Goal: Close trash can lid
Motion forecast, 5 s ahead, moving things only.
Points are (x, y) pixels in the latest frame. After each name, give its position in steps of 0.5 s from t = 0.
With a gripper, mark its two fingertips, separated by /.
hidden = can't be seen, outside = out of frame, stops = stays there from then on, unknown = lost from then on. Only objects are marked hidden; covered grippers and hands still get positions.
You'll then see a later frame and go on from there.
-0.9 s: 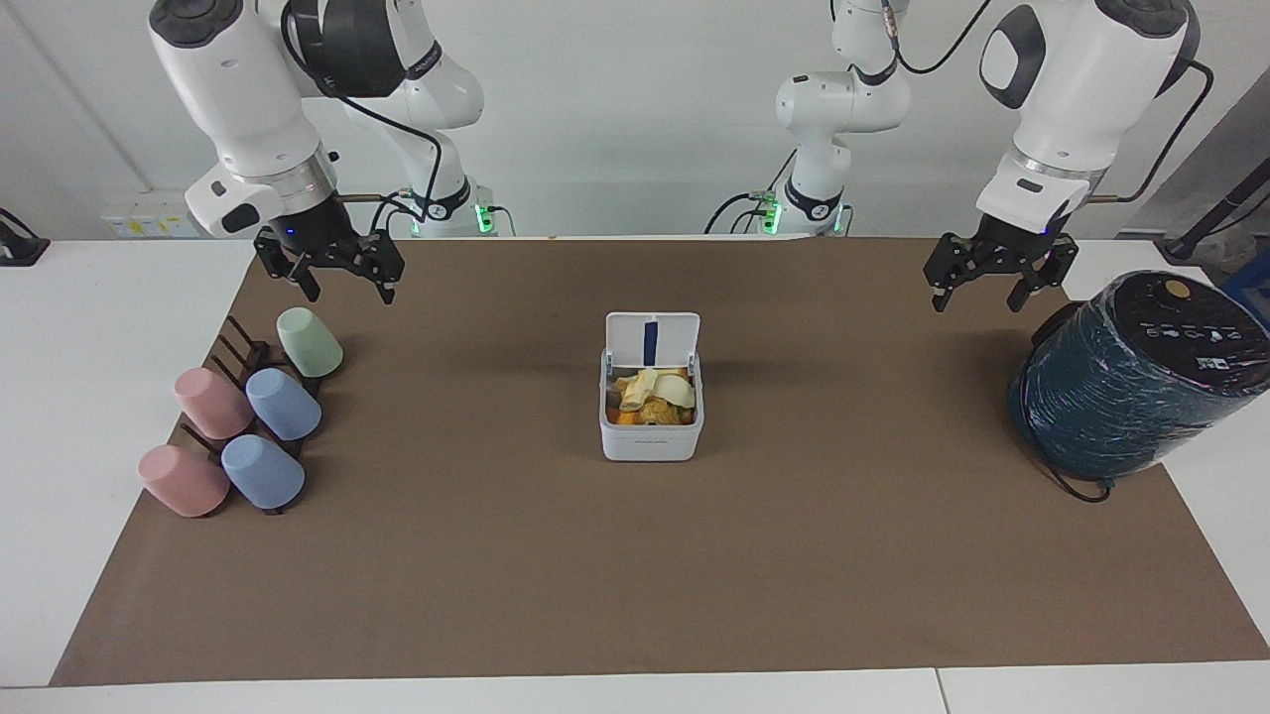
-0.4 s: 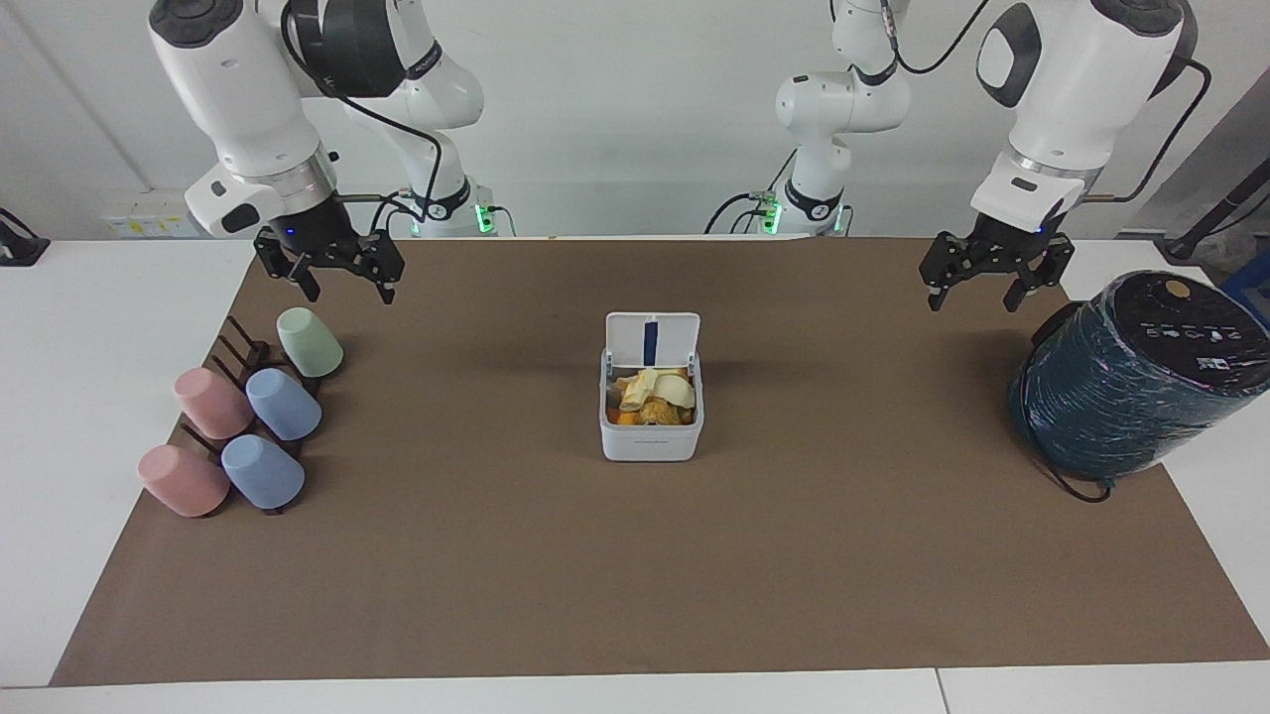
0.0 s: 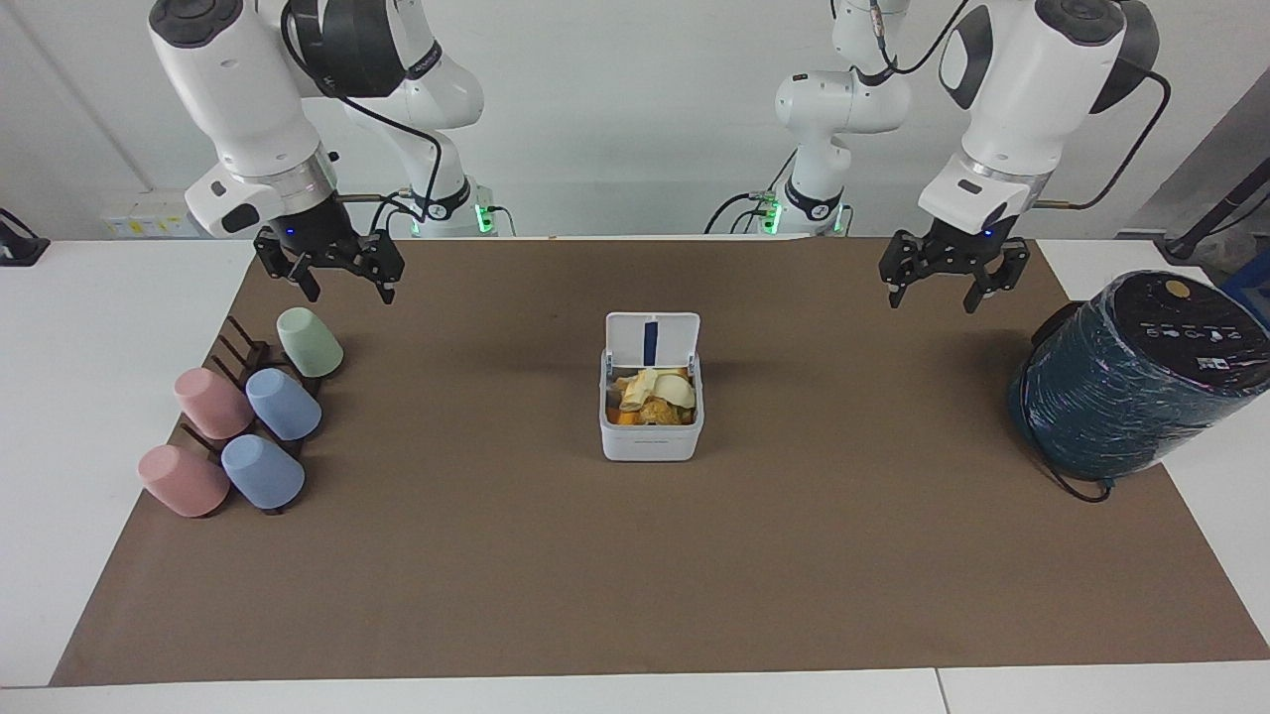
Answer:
white trash can lid: (653, 339) (653, 339) (653, 339) (653, 339) (653, 339) (652, 353) (651, 377) stops
robot's left gripper: (899, 303)/(970, 307) (809, 296)/(832, 297) (754, 269)/(762, 269) (686, 257)/(694, 257) (656, 299)/(662, 300) (645, 351)/(650, 351) (643, 393)/(646, 393) (638, 411)/(641, 411) (638, 413)/(641, 414) (663, 404)/(668, 404) (803, 363)/(810, 363)

